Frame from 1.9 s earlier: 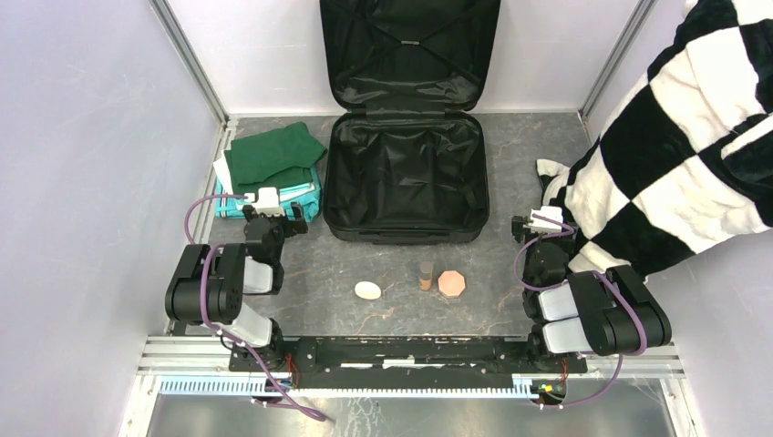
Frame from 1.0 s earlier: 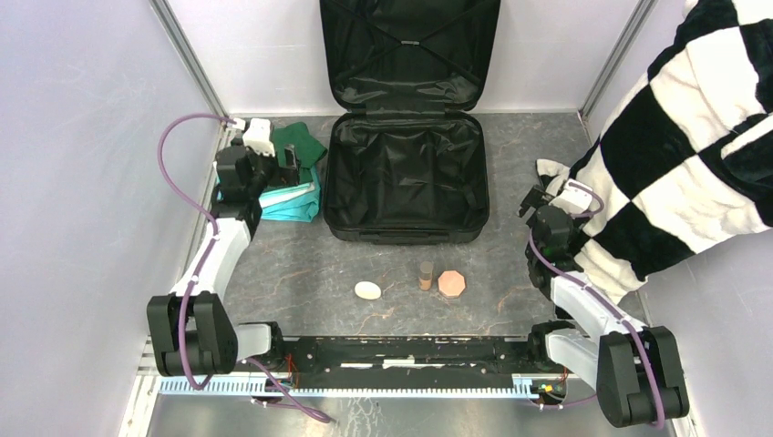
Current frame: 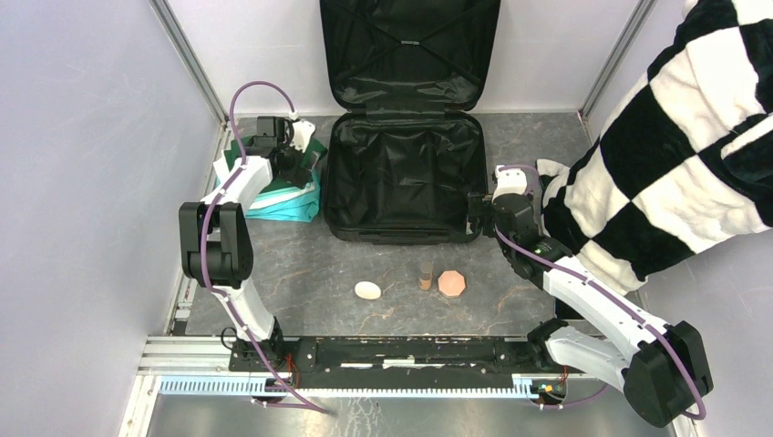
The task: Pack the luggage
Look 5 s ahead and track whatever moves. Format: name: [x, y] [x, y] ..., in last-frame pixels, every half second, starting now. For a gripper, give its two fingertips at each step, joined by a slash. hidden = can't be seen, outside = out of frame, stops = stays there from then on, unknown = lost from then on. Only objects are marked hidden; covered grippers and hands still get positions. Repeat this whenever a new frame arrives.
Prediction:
dark green garment: [275, 162] [275, 162] [276, 161] [276, 161] [277, 161] [276, 154] [282, 136] [333, 133] [394, 163] [418, 188] [421, 192]
robot's left gripper: [278, 166]/[304, 180] [279, 168]/[303, 181] [283, 170]/[299, 179] [282, 165]/[298, 174] [289, 170]/[293, 172] [285, 166]/[285, 166] [281, 125]/[281, 125] [344, 125]/[344, 125] [390, 122]/[390, 122] [417, 187]/[430, 199] [384, 147]/[405, 164]
robot's right gripper: [472, 212]/[508, 210] [470, 214]/[505, 211] [469, 214]/[504, 211] [468, 215]/[502, 211] [468, 216]/[501, 212] [468, 216]/[499, 211] [469, 215]/[500, 211] [473, 209]/[505, 206] [478, 207]/[511, 205] [484, 204]/[519, 203] [477, 183]/[513, 182]

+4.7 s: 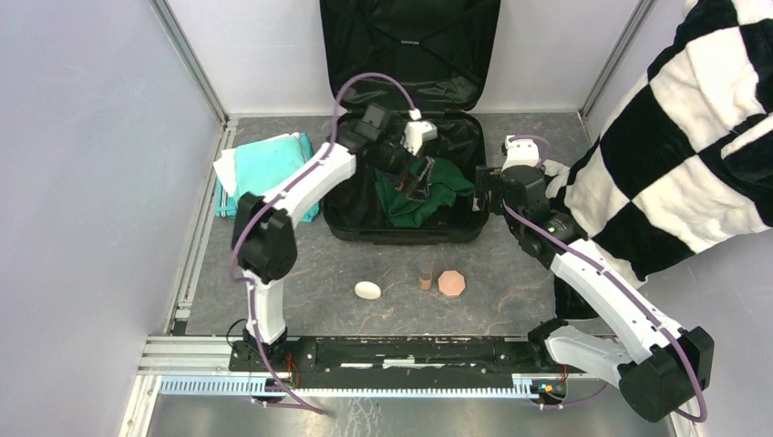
dark green garment: [420, 192] [421, 192] [421, 191] [420, 190] [415, 185] [412, 184] [413, 185] [414, 185] [417, 183] [420, 179] [413, 174]
robot's left gripper: [409, 180]/[427, 197] [370, 159]/[395, 168] [375, 178]/[392, 181] [388, 176]/[388, 176] [374, 154]/[374, 154] [366, 156]/[388, 164] [361, 191]/[385, 197] [376, 196]/[392, 196] [388, 190]/[388, 190] [400, 168]/[400, 168] [384, 166]/[384, 166]
robot's right gripper: [481, 188]/[517, 188] [473, 185]/[508, 184] [476, 191]/[511, 190] [477, 193]/[511, 192] [472, 196]/[505, 194] [470, 197]/[503, 194] stops

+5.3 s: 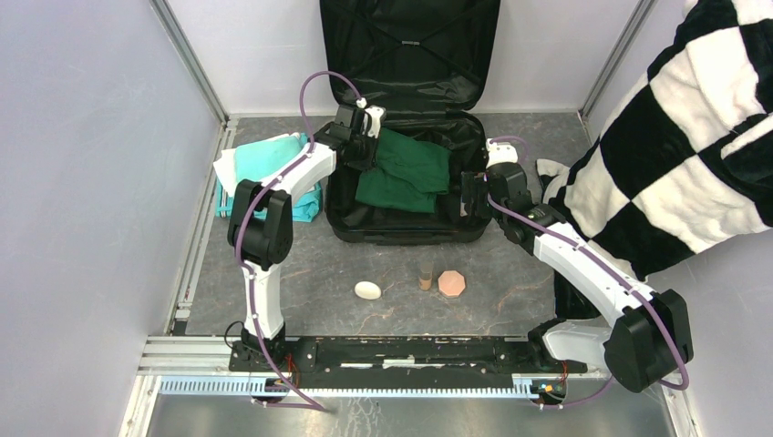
robot's left gripper: [373, 165]/[373, 165] [353, 180]/[369, 185] [354, 131]/[382, 142] [368, 165]/[388, 171] [362, 161]/[385, 167] [302, 117]/[332, 122] [291, 183]/[319, 192] [289, 176]/[315, 185] [282, 177]/[300, 181] [289, 178]/[303, 181] [301, 180]/[301, 180]
robot's right gripper: [466, 198]/[499, 196] [465, 198]/[498, 196] [446, 164]/[468, 161] [420, 146]/[423, 147] [420, 156]/[425, 158] [402, 143]/[421, 143] [398, 196]/[415, 195] [398, 191]/[416, 189] [401, 199]/[418, 195] [405, 204]/[420, 201] [407, 205]/[420, 202]

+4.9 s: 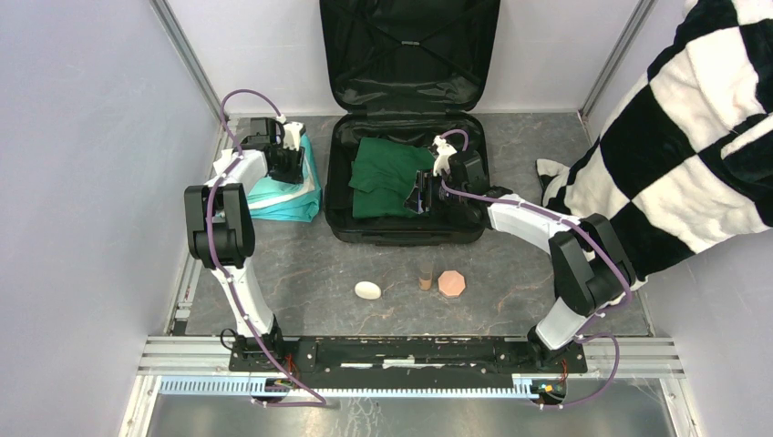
light turquoise garment: [273, 170] [272, 172] [289, 173] [325, 169] [361, 181] [383, 187] stops
robot's left gripper: [295, 179]/[303, 181] [301, 177]/[301, 177] [307, 147]/[307, 147] [355, 150]/[355, 150] [401, 163]/[401, 163] [424, 195]/[425, 196] [388, 160]/[403, 179] [366, 159]/[379, 169] [362, 154]/[374, 162] [362, 155]/[376, 165] [303, 126]/[332, 137]
robot's right gripper: [406, 204]/[420, 201] [408, 204]/[421, 202] [410, 203]/[422, 201] [422, 196]/[434, 195] [440, 200]/[452, 200] [448, 196]/[462, 196] [432, 181]/[446, 183] [422, 188]/[432, 190] [411, 199]/[411, 199] [417, 167]/[427, 169] [399, 153]/[404, 155]

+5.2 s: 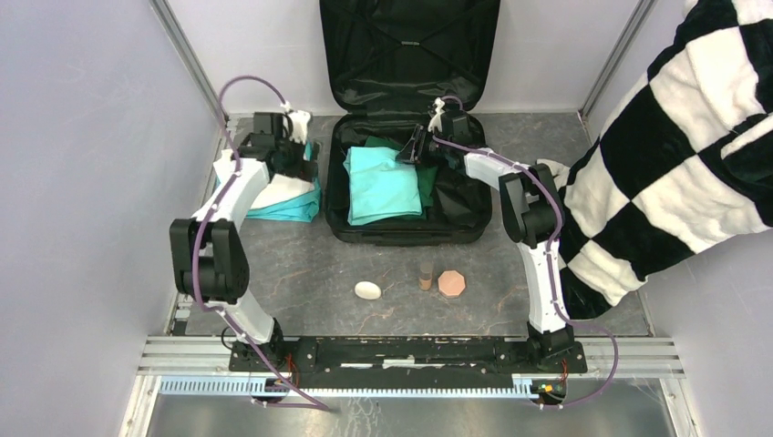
white garment: [265, 171] [265, 171] [265, 171] [266, 170] [290, 173] [332, 176] [354, 179] [370, 183] [383, 185] [386, 179] [391, 173]
robot's left gripper: [287, 164]/[316, 173] [291, 181]/[310, 185] [304, 182]/[310, 183] [305, 176]/[305, 176] [322, 152]/[322, 152] [379, 155]/[379, 155] [431, 172]/[431, 172] [434, 158]/[446, 160] [391, 140]/[411, 140] [358, 155]/[380, 161] [355, 159]/[376, 166]
robot's right gripper: [398, 158]/[406, 160] [398, 155]/[415, 152] [410, 180]/[425, 178] [414, 181]/[427, 179] [414, 183]/[427, 182] [422, 181]/[435, 180] [439, 184]/[456, 185] [415, 195]/[433, 199] [415, 189]/[431, 196] [429, 173]/[430, 173] [438, 156]/[439, 156]

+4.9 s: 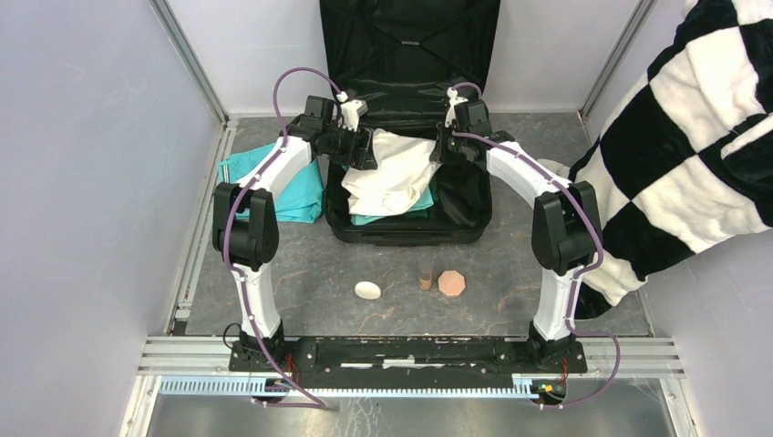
robot's left gripper: [355, 159]/[376, 166] [357, 166]/[373, 172] [359, 188]/[359, 188] [351, 197]/[362, 203] [360, 138]/[373, 146] [378, 165]/[389, 171] [348, 141]/[373, 154] [284, 167]/[313, 170] [295, 177]/[323, 180] [305, 182]/[312, 184] [301, 188]/[301, 188]
robot's right gripper: [436, 157]/[436, 157] [442, 168]/[458, 166] [434, 162]/[450, 161] [418, 170]/[433, 170] [407, 169]/[421, 168] [419, 213]/[432, 212] [401, 146]/[414, 147] [393, 167]/[410, 168] [395, 167]/[413, 165] stops

